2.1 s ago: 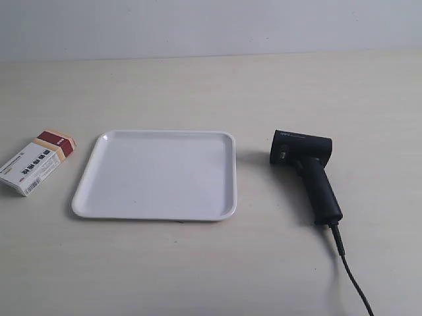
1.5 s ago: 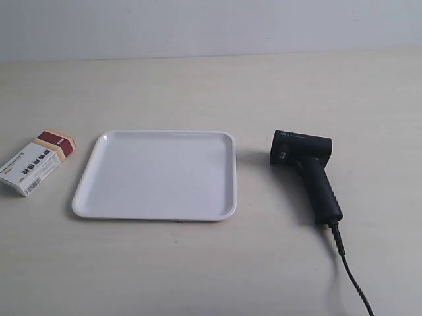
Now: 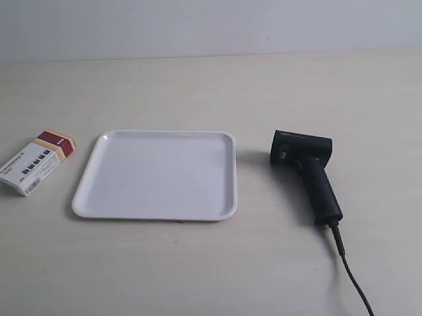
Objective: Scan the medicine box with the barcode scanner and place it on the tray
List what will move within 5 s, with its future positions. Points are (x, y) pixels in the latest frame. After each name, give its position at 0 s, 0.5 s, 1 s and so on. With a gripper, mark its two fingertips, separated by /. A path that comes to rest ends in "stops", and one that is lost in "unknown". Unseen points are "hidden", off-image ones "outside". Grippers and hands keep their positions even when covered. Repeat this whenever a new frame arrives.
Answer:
robot's left gripper: outside outside outside outside outside/(1, 114) (9, 105)/(11, 106) (8, 83)/(64, 107) outside/(56, 112) (3, 100)/(61, 119) (10, 132)/(61, 146) (19, 143)/(66, 160)

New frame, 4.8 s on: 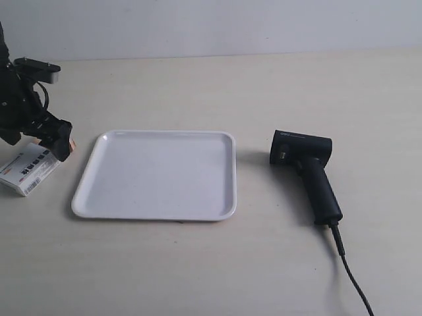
white and red medicine box: (37, 163) (37, 163) (37, 163) (37, 163) (37, 163) (36, 163) (36, 163) (32, 142) (54, 132) (77, 132) (83, 132)
robot's left gripper: (16, 142)/(65, 158) (22, 144)/(69, 159) (22, 144)/(68, 159) (23, 145)/(70, 161) (24, 145)/(70, 162) (32, 152)/(60, 162) (32, 155)/(60, 165) (25, 130)/(57, 138) (46, 126)/(79, 128) (67, 126)/(102, 128) (76, 129)/(111, 130)
robot's right gripper: outside outside outside outside outside outside outside outside (420, 162)/(420, 162) (359, 138)/(359, 138) (320, 142)/(365, 150)

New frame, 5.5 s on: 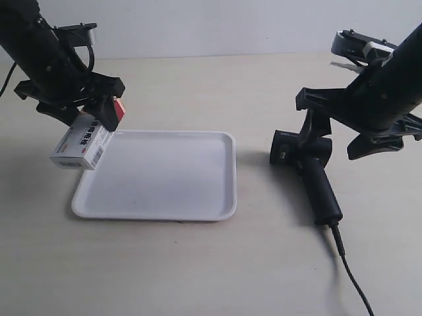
white and red medicine box: (88, 132) (91, 131) (92, 130) (93, 129) (95, 128) (100, 128) (107, 127) (117, 127) (121, 127) (120, 129) (117, 132)
black corded barcode scanner: (309, 172) (309, 172) (309, 172) (310, 171) (308, 169) (288, 165) (267, 166) (245, 172) (237, 174) (253, 164) (279, 149)
robot's left gripper: (83, 128)/(117, 128) (87, 125)/(120, 126) (87, 124)/(120, 125) (88, 122)/(121, 123) (90, 122)/(122, 123) (93, 122)/(125, 121) (113, 123)/(145, 123) (115, 127)/(147, 127) (116, 121)/(148, 121) (115, 124)/(147, 123) (113, 127)/(145, 127)
robot's right gripper: (299, 141)/(346, 153) (296, 164)/(341, 175) (283, 162)/(325, 171) (288, 169)/(327, 176) (293, 170)/(323, 175) (284, 165)/(312, 165) (242, 162)/(269, 160) (227, 172)/(255, 167) (221, 178)/(250, 172) (222, 178)/(251, 171) (262, 155)/(290, 153)

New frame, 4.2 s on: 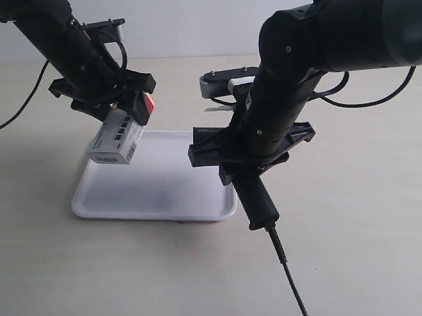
white and red medicine box: (121, 128) (119, 130) (117, 132) (117, 132) (117, 132) (119, 132) (120, 132) (121, 133) (124, 139) (137, 160) (147, 166)
black corded barcode scanner: (238, 173) (264, 158) (288, 151) (311, 156) (314, 160) stops
robot's left gripper: (116, 122)/(148, 122) (113, 126)/(145, 126) (112, 127)/(145, 127) (113, 127)/(145, 128) (113, 127)/(145, 128) (116, 127)/(148, 127) (117, 126)/(148, 127) (117, 126)/(149, 127) (126, 132)/(157, 136) (133, 153)/(163, 158) (143, 156)/(172, 162)
robot's right gripper: (221, 178)/(250, 172) (231, 172)/(260, 167) (283, 146)/(311, 146) (300, 157)/(328, 159) (298, 165)/(324, 166) (296, 165)/(322, 167) (294, 166)/(325, 168) (289, 169)/(332, 172) (301, 128)/(349, 134) (315, 72)/(360, 85) (309, 70)/(353, 85)

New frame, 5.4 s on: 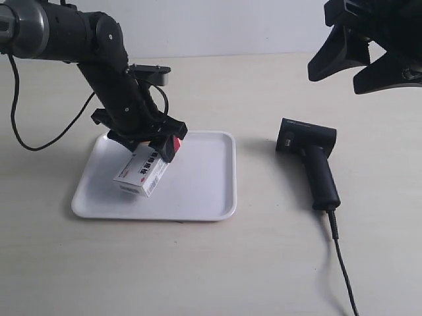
robot's left gripper: (144, 154)/(173, 160) (142, 157)/(171, 163) (137, 155)/(175, 165) (140, 88)/(143, 88) (134, 38)/(135, 38) outside outside outside outside outside outside
robot's right gripper: (309, 71)/(352, 85) (309, 71)/(352, 86) (309, 72)/(352, 85) (311, 72)/(351, 84) (336, 78)/(336, 78) outside outside stops

